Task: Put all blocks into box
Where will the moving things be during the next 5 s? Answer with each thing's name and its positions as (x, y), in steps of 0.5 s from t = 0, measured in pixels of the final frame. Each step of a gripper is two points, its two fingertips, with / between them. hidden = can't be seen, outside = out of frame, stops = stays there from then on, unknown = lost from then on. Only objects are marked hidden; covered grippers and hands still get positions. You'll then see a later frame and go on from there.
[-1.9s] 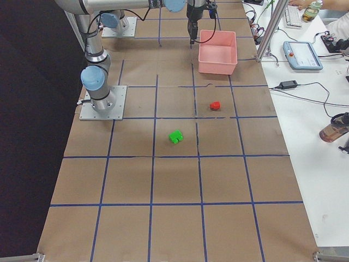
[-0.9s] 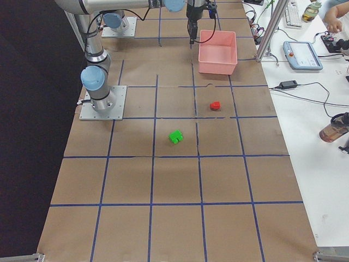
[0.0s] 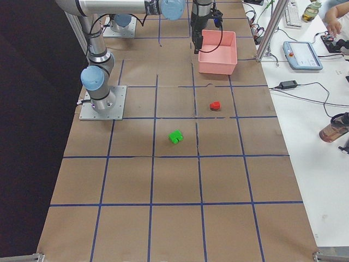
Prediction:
green block: (176, 136) (176, 136) (176, 136) (176, 136) (176, 136) (176, 136) (175, 136) (174, 136) (174, 136) (177, 133) (183, 129)
blue block: hidden hidden (174, 7) (174, 7) (175, 6) (178, 4) (187, 6) (204, 13) (213, 27) (215, 37) (214, 44)
robot's left gripper: outside outside outside/(177, 3) (173, 3)/(173, 8) (173, 5)/(173, 9) (175, 6)/(175, 8) (186, 3)/(185, 5) (202, 10)/(202, 12) (215, 26)/(213, 29) (215, 25)/(213, 30) (212, 11)/(212, 17)
robot's right gripper: (194, 42)/(196, 54) (193, 64)/(202, 76) (182, 94)/(194, 107) (178, 114)/(190, 125) (178, 125)/(189, 135) (173, 130)/(184, 141) (171, 131)/(181, 142) (171, 131)/(180, 141) (172, 132)/(179, 141) (172, 134)/(179, 141) (174, 133)/(182, 140)

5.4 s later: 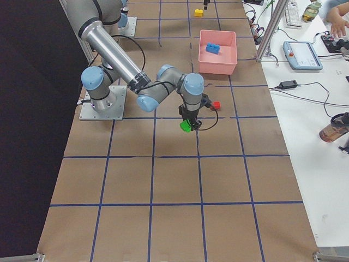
green block: (187, 126) (197, 93) (208, 61) (211, 59) (214, 59) (215, 60) (215, 60) (215, 60) (215, 60) (215, 60) hidden
yellow block: (198, 13) hidden hidden hidden hidden (201, 9) hidden hidden hidden (218, 44) (218, 44)
robot's left gripper: (208, 4)/(206, 10) (203, 3)/(200, 8) (200, 9)/(197, 14) (199, 12)/(197, 15) (199, 11)/(199, 12) (202, 11)/(202, 12) (211, 16)/(211, 17) (214, 28)/(214, 29) (213, 30)/(215, 33) (208, 17)/(211, 23) outside/(196, 5)
robot's right gripper: (186, 121)/(193, 129) (203, 87)/(209, 95) (209, 57)/(213, 64) (214, 49)/(216, 56) (215, 54)/(216, 61) (217, 47)/(217, 58) (221, 52)/(223, 63) (222, 76)/(225, 87) (215, 95)/(218, 107) (210, 99)/(213, 111) (211, 102)/(213, 109)

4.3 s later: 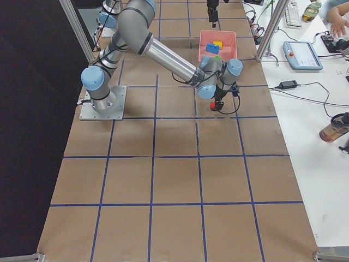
red block: (215, 105) (217, 103) (220, 101) (225, 87) hidden hidden hidden hidden hidden hidden hidden
robot's left gripper: (211, 22)/(214, 27) (198, 3)/(200, 10) outside outside outside stops
robot's right gripper: (211, 99)/(214, 110) (210, 100)/(213, 111) (213, 103)/(214, 107) (223, 89)/(224, 94) (221, 58)/(222, 62) (214, 50)/(214, 53) (216, 48)/(215, 55) (217, 44)/(216, 53) (215, 44)/(214, 54) (213, 44)/(214, 54) (209, 41)/(210, 52)

